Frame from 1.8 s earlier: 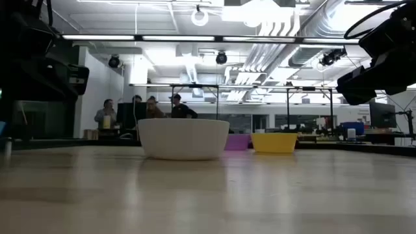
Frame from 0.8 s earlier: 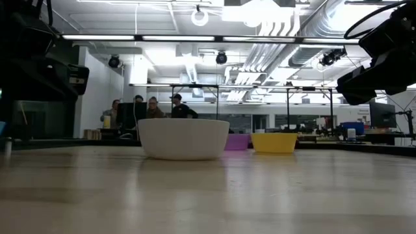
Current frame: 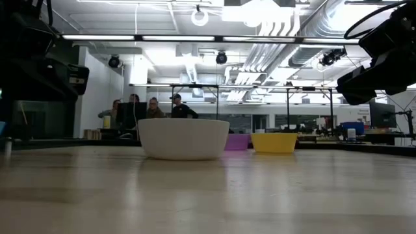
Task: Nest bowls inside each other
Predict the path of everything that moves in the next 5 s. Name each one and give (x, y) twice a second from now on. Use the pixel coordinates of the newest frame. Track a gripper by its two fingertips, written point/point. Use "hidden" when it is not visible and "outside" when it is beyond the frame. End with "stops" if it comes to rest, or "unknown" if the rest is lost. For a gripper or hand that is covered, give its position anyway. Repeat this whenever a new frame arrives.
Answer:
robot's left gripper: (72, 89)/(61, 89) (73, 86)/(62, 86) (98, 54)/(91, 52) (78, 59)/(69, 55) (12, 61)/outside outside (2, 92)/outside (7, 103)/outside (3, 108)/outside (14, 102)/outside (3, 116)/outside

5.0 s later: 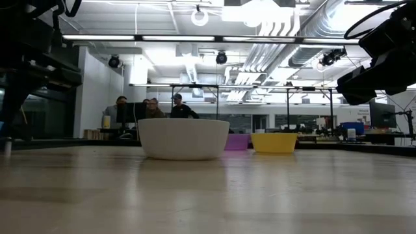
blue bowl: (0, 138) (0, 138) hidden hidden hidden hidden (14, 92) (76, 80) (115, 77) (151, 76) (170, 84)
robot's left gripper: (3, 116)/outside (1, 116)/outside outside outside outside (9, 91)/(9, 91) (60, 73)/(60, 73) (122, 64)/(122, 64) (154, 63)/(154, 63) (176, 62)/(176, 62) (195, 73)/(195, 73)

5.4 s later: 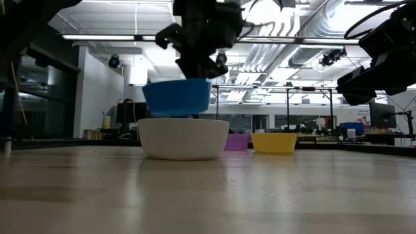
blue bowl: (176, 98) (173, 107) hidden hidden hidden hidden hidden hidden hidden hidden hidden
robot's left gripper: (196, 85)/(196, 85) (197, 95)/(197, 95) (200, 108)/(200, 108) (203, 111)/(203, 111) (210, 111)/(207, 110) (207, 114)/(203, 113) (201, 102)/(197, 101) (182, 92)/(178, 90) (146, 86)/(141, 82) (131, 84)/(125, 81) (101, 85)/(94, 82)

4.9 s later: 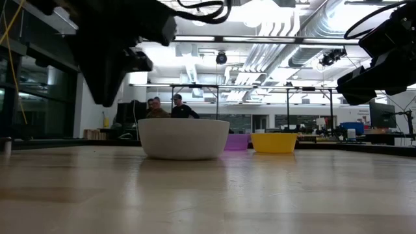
robot's left gripper: (105, 89)/(99, 86) (73, 87)/(65, 84) outside outside outside outside outside outside outside outside outside

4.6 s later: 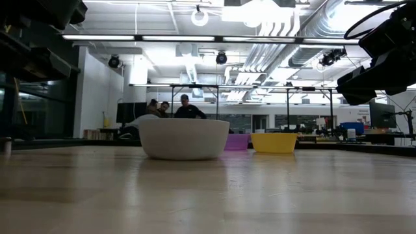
pink translucent bowl: hidden hidden hidden hidden (0, 86) (60, 85) (136, 83) (169, 89) (180, 101) (184, 103) (188, 103)
robot's left gripper: outside outside outside outside outside (101, 62)/(101, 62) (153, 75)/(153, 75) (186, 80)/(186, 80) (188, 91)/(188, 91) (191, 91)/(191, 91) (196, 87)/(196, 87)

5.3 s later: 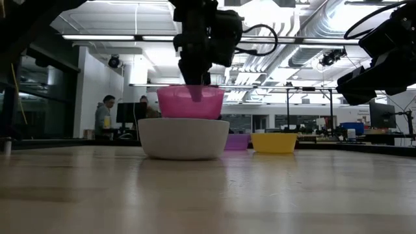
pink translucent bowl: (190, 103) (194, 113) (193, 120) (192, 127) hidden hidden hidden hidden hidden hidden hidden
robot's left gripper: (195, 91)/(195, 91) (199, 99)/(199, 99) (198, 106)/(198, 106) (196, 111)/(196, 110) (197, 111)/(196, 109) (200, 106)/(199, 104) (183, 85)/(182, 82) (142, 91)/(141, 88) (113, 95)/(110, 93) (108, 101)/(105, 99) (110, 112)/(107, 110)

